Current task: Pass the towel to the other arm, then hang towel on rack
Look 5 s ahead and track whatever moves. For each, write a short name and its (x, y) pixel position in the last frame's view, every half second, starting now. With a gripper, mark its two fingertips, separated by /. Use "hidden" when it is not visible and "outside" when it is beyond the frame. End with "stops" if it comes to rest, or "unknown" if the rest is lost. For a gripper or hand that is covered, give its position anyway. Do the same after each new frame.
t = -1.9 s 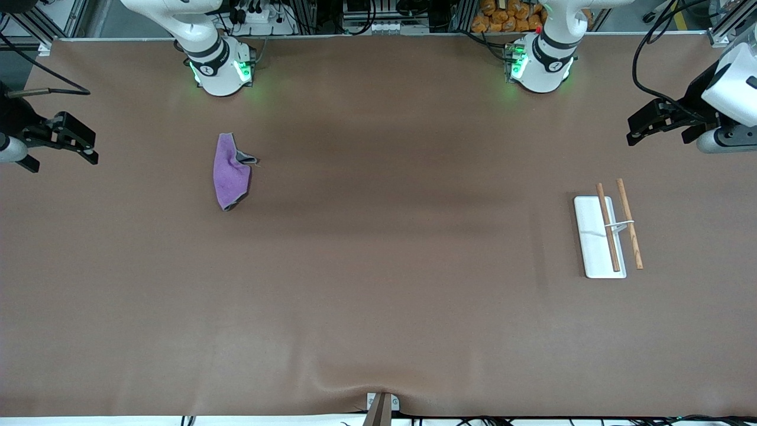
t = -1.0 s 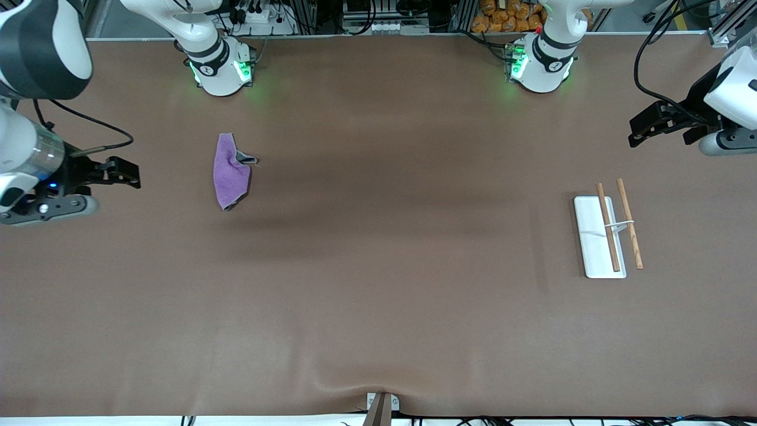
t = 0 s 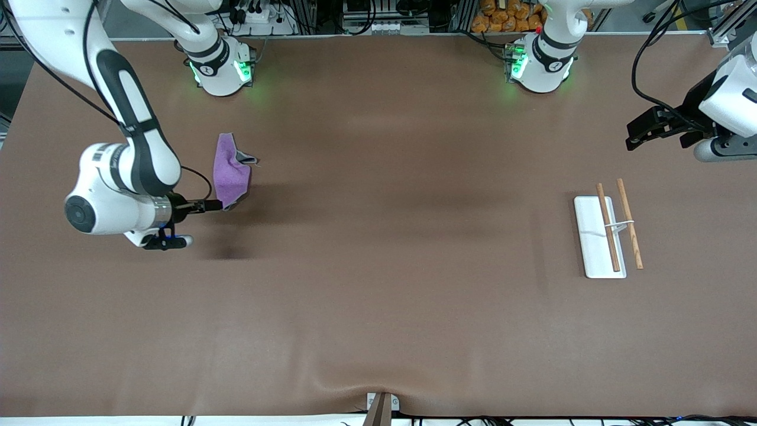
purple and grey towel: (232, 173) (232, 173) (232, 171) (232, 170) (233, 174) (227, 178) (209, 164) (264, 156) (349, 174) (425, 205) (440, 215)
robot's left gripper: (630, 147)/(679, 144) (629, 148)/(678, 145) (628, 148)/(677, 145) (625, 150)/(674, 148) (625, 150)/(674, 148) (622, 150)/(671, 148) (622, 150)/(671, 148) (618, 154)/(667, 152) (593, 192)/(636, 191) (558, 224)/(595, 223) (512, 258)/(541, 245)
robot's right gripper: (192, 207)/(219, 205) (198, 211)/(224, 209) (213, 205)/(234, 204) (225, 202)/(232, 201) (227, 196)/(228, 196) (217, 186)/(218, 187) (194, 161)/(195, 161) (250, 145)/(252, 146) (334, 167)/(335, 168) (409, 196)/(409, 198) (431, 204)/(430, 206)

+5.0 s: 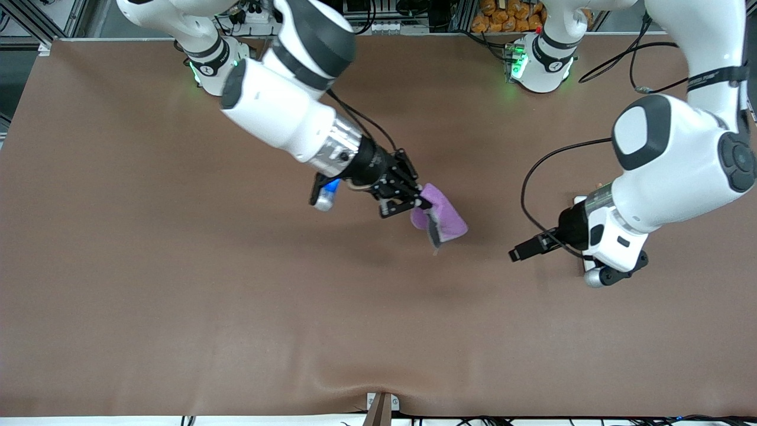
purple and grey towel: (440, 215) (446, 213) (443, 209) (441, 207) (438, 206) (434, 206) (433, 205) (497, 220) (557, 233) (587, 228) (616, 224)
robot's left gripper: (513, 257)/(542, 244) (488, 266)/(509, 242) (476, 250)/(495, 221) (455, 236)/(472, 203) (457, 227)/(465, 211) (458, 221)/(462, 216) (455, 216)/(455, 215) (508, 227)/(508, 226) (579, 225)/(580, 225) (626, 220)/(627, 220) (673, 208)/(673, 208)
robot's right gripper: (429, 205)/(429, 206) (437, 204)/(437, 206) (435, 201)/(435, 203) (433, 198)/(433, 200) (429, 197)/(429, 199) (428, 199)/(428, 200) (428, 199)/(428, 200) (424, 189)/(424, 202) (376, 163)/(382, 205) (271, 142)/(288, 183) (195, 136)/(226, 161)

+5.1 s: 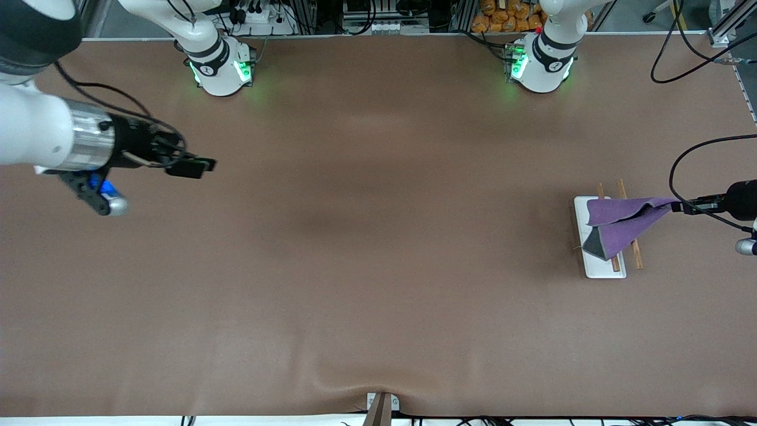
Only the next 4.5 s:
robot's left gripper: (674, 207)/(675, 207) (686, 207)/(687, 207) (691, 209)/(691, 209) (684, 211)/(697, 211) (689, 221)/(720, 222) (665, 217)/(705, 213) (658, 195)/(704, 192) (653, 177)/(703, 174) (650, 161)/(700, 158) (649, 143)/(699, 139)
robot's right gripper: (182, 140)/(214, 163) (55, 186)/(105, 186) (21, 191)/(76, 189) (41, 168)/(92, 166) (50, 166)/(103, 162) (45, 169)/(100, 164) (42, 175)/(97, 170) stops

